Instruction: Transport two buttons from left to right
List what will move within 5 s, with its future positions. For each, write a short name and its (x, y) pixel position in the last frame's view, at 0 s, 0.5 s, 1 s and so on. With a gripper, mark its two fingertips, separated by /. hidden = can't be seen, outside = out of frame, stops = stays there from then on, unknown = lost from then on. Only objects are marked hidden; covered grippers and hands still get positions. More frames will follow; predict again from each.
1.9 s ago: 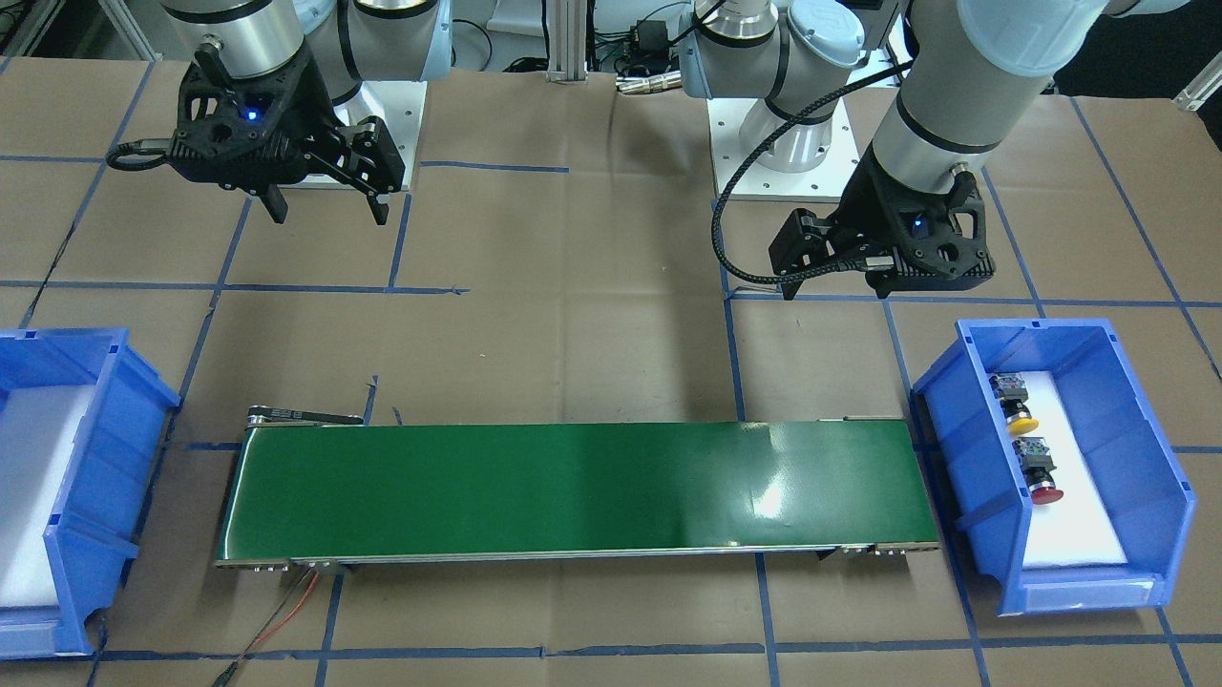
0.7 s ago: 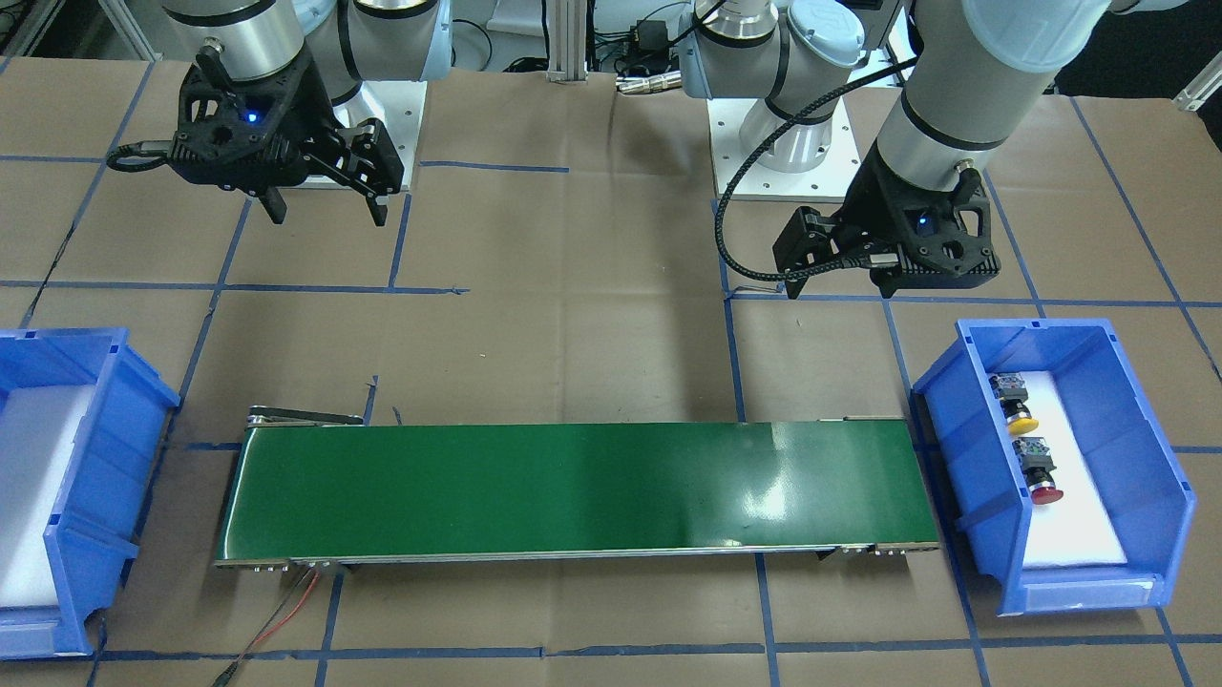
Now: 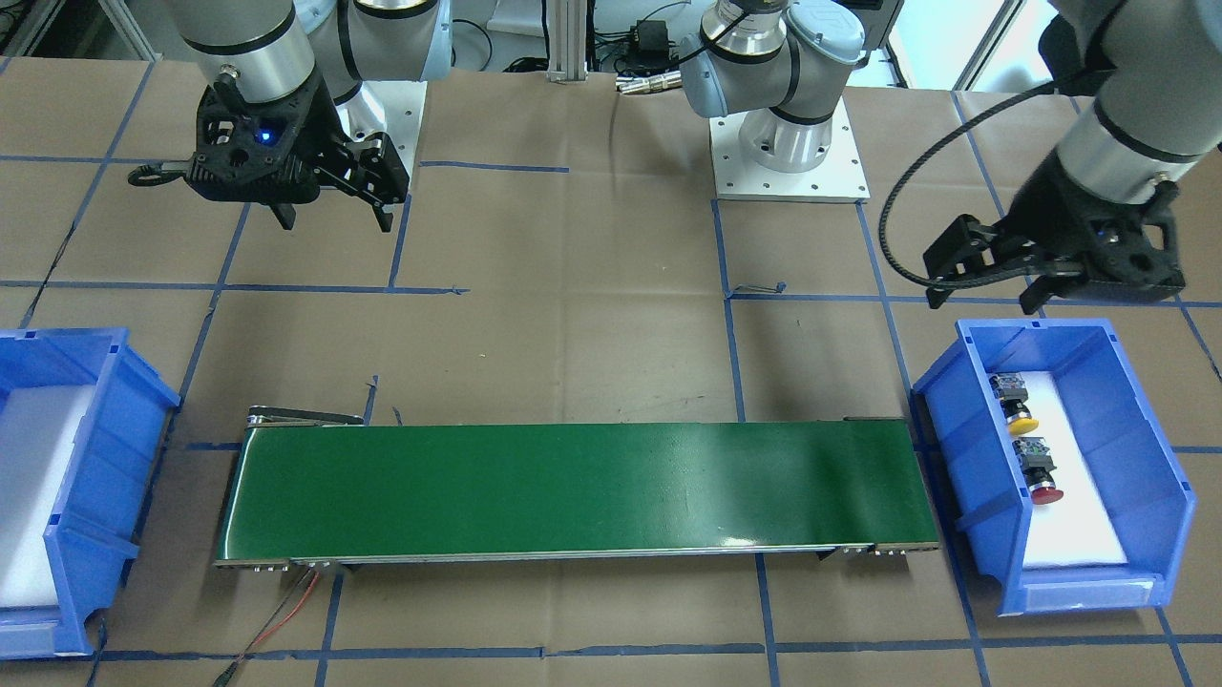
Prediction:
yellow push button: (1014, 403) (1014, 403) (1014, 403) (1014, 403) (1014, 403) (1014, 403) (1021, 402) (1038, 399) (1112, 380) (1100, 394) (1046, 423)
robot's left gripper: (1014, 308)/(928, 302) (1124, 303)/(1044, 295) (1138, 323)/(1064, 317) (1094, 365)/(1025, 362) (1050, 389)/(986, 386) (1040, 402)/(977, 400) (1034, 405)/(984, 403) (1034, 405)/(1006, 405) (1105, 379)/(1075, 378) (1150, 371)/(1114, 367) (1049, 416)/(1012, 410)
robot's right gripper: (384, 223)/(295, 221) (364, 208)/(270, 204) stops

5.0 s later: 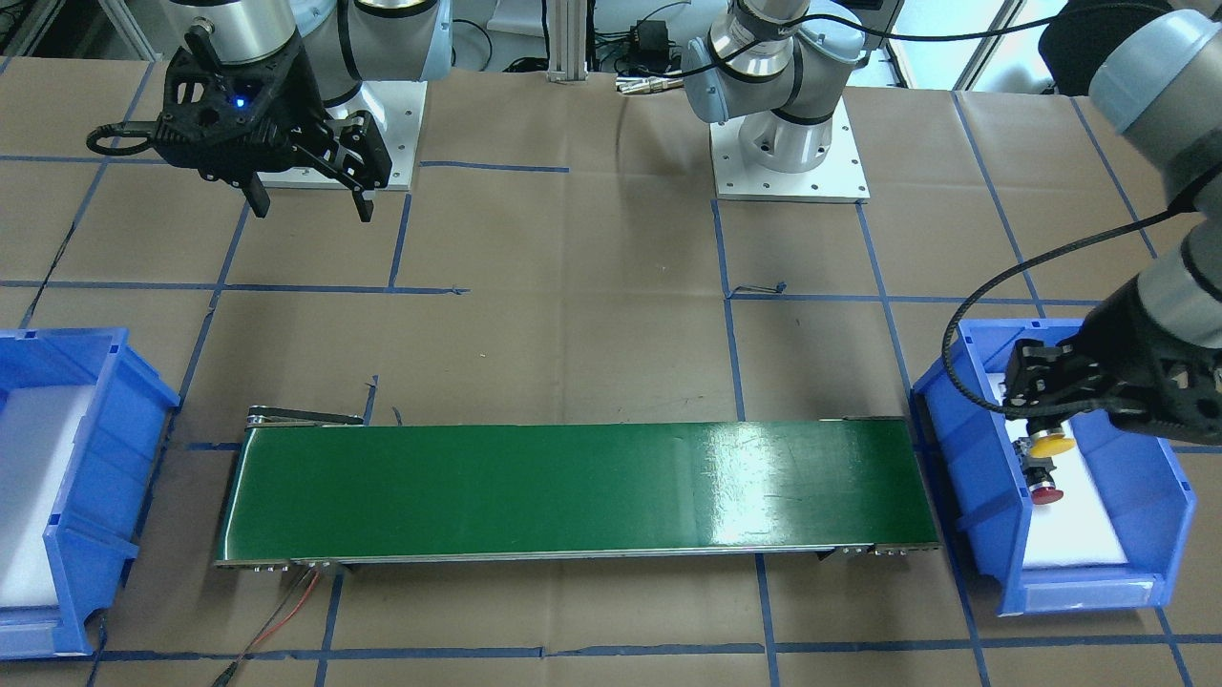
yellow push button: (1044, 424) (958, 448) (871, 472) (834, 476) (818, 472) (801, 471) (784, 471) (767, 471) (750, 471) (733, 471) (716, 471)
robot's left gripper: (1044, 418)/(1007, 412) (906, 477)/(871, 472) (857, 478)/(825, 473) (850, 468)/(816, 463) (893, 477)/(816, 465) (947, 441)/(859, 427) (1012, 415)/(920, 403) (1118, 410)/(1029, 398) (1175, 405)/(1093, 393) (1159, 426)/(1083, 414) (1119, 439)/(1048, 430)

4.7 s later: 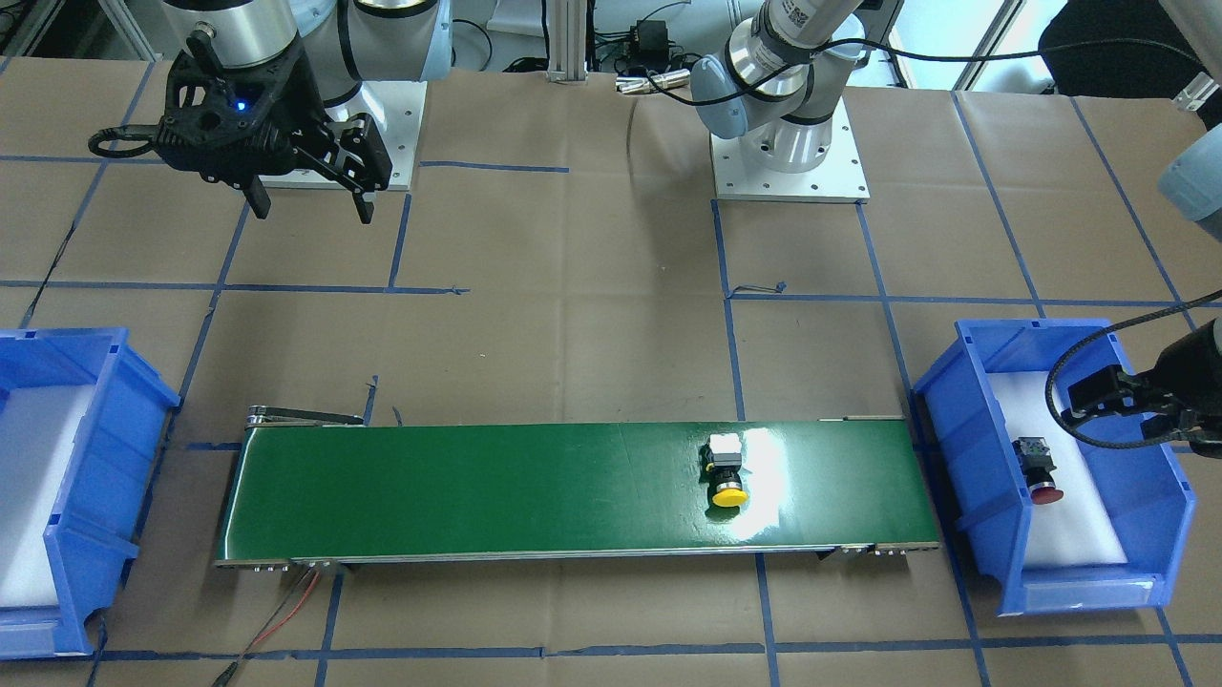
yellow push button: (726, 471) (707, 471) (689, 471) (671, 471) (654, 472) (635, 473) (616, 473) (598, 473) (579, 473) (559, 474) (539, 475)
red push button: (1037, 469) (1037, 469) (1037, 469) (1037, 469) (1060, 464) (1101, 456) (1075, 452) (1036, 449) (998, 447) (946, 454) (893, 461)
robot's left gripper: (1140, 434)/(1066, 423) (1098, 443)/(1028, 434) (1064, 465)/(998, 458) (1067, 473)/(1004, 467) (1057, 477)/(1026, 474) (1105, 464)/(1072, 461) (1157, 434)/(1120, 430) (1118, 441)/(1080, 438) (1015, 438)/(977, 441) (934, 441)/(899, 444) (896, 456)/(863, 459)
robot's right gripper: (364, 216)/(270, 211) (364, 216)/(270, 211) (365, 215)/(270, 211) (366, 215)/(271, 211) (366, 215)/(271, 211) (366, 215)/(271, 211) (366, 215)/(271, 211) (365, 216)/(270, 212) (365, 216)/(270, 212) (366, 220)/(272, 215) (370, 248)/(277, 244)

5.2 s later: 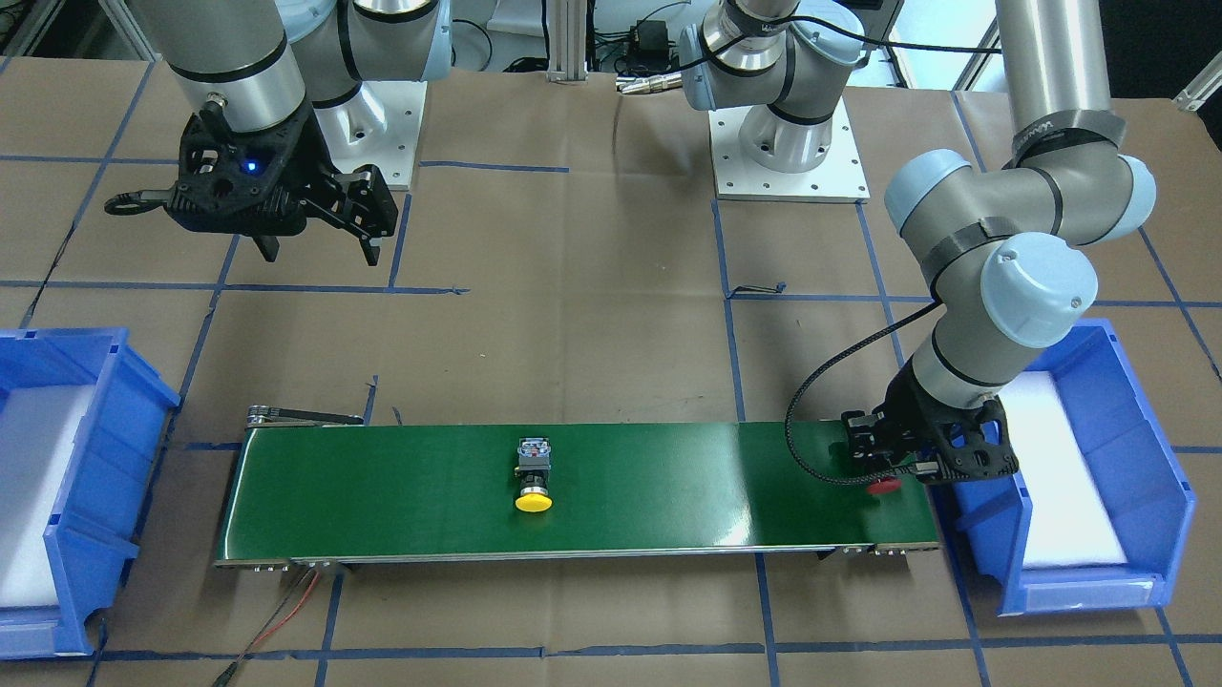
yellow push button: (533, 475) (513, 475) (494, 475) (475, 476) (455, 476) (435, 477) (414, 477) (393, 478) (372, 479) (344, 481) (257, 480)
red push button: (876, 464) (863, 465) (850, 467) (834, 468) (816, 468) (797, 468) (778, 469) (758, 470) (739, 471) (720, 471) (702, 471)
robot's left gripper: (889, 458)/(857, 460) (882, 462)/(850, 465) (910, 465)/(846, 469) (935, 425)/(856, 429) (906, 349)/(821, 349) (895, 301)/(808, 299) (896, 292)/(808, 290) stops
robot's right gripper: (371, 256)/(278, 252) (373, 283)/(280, 279) (376, 319)/(284, 316) (380, 360)/(290, 357) (403, 417)/(317, 418) (402, 463)/(321, 462) (400, 462)/(321, 460) (393, 464)/(315, 460) (395, 470)/(318, 465) (387, 475)/(329, 471) (340, 480)/(305, 478)

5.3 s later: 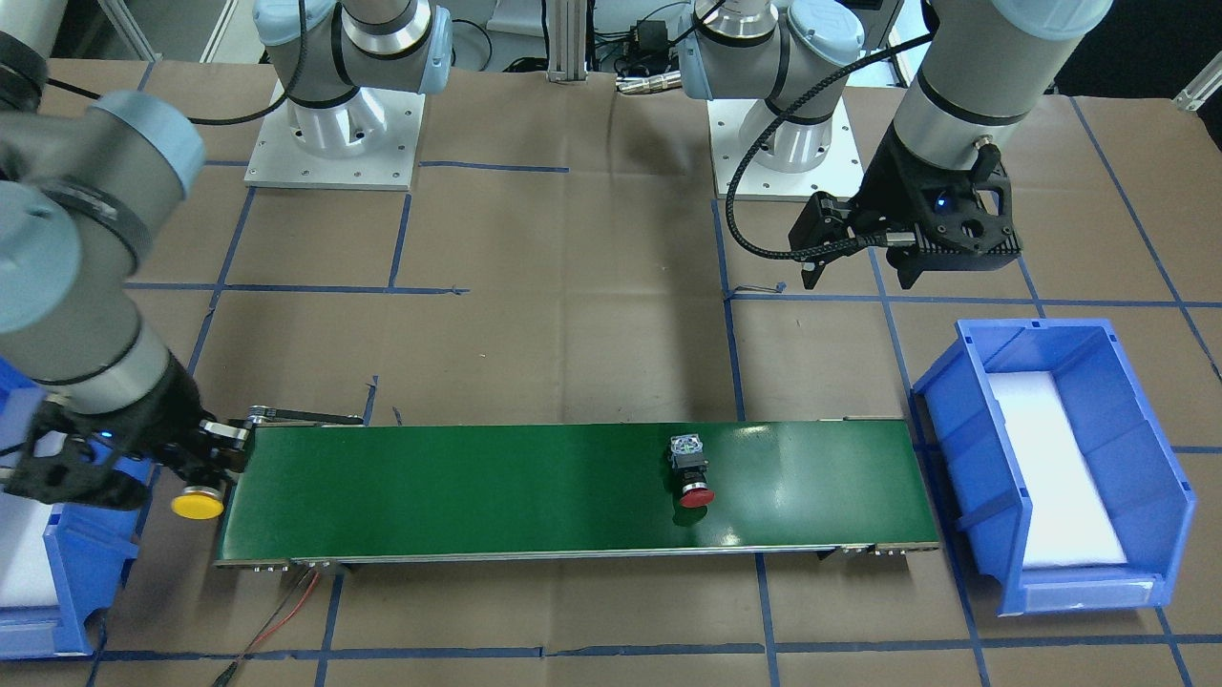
yellow push button: (204, 479) hidden hidden hidden (42, 435) (43, 444) stops
red push button: (691, 471) (671, 471) (654, 471) (635, 472) (615, 473) (596, 473) (577, 473) (556, 473) (536, 474) (517, 475) (499, 475)
robot's right gripper: (241, 475)/(202, 471) outside outside (25, 439)/outside (61, 435)/(27, 433) (68, 440)/(17, 437) (63, 439)/outside outside outside (43, 409)/outside (142, 389)/(44, 383)

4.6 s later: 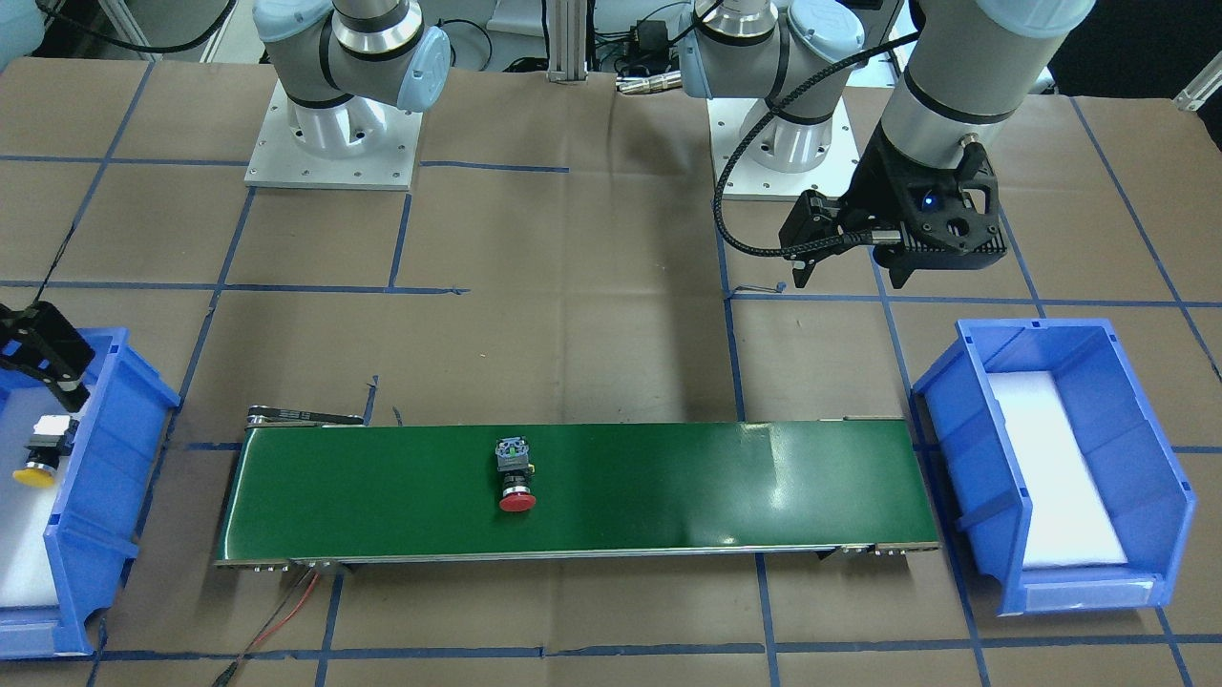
red push button: (514, 475) (496, 475) (477, 475) (461, 475) (443, 476) (425, 477) (408, 477) (389, 478) (370, 479) (290, 477) (116, 471)
robot's right gripper: (67, 404)/outside (148, 388)/(51, 381) (177, 381)/(84, 374) (233, 389)/(150, 378) (319, 421)/(240, 413) (390, 456)/(308, 457) (409, 449)/(332, 451) (410, 449)/(337, 449) (402, 455)/(339, 455) (359, 462)/(324, 462) (206, 455)/(164, 450)

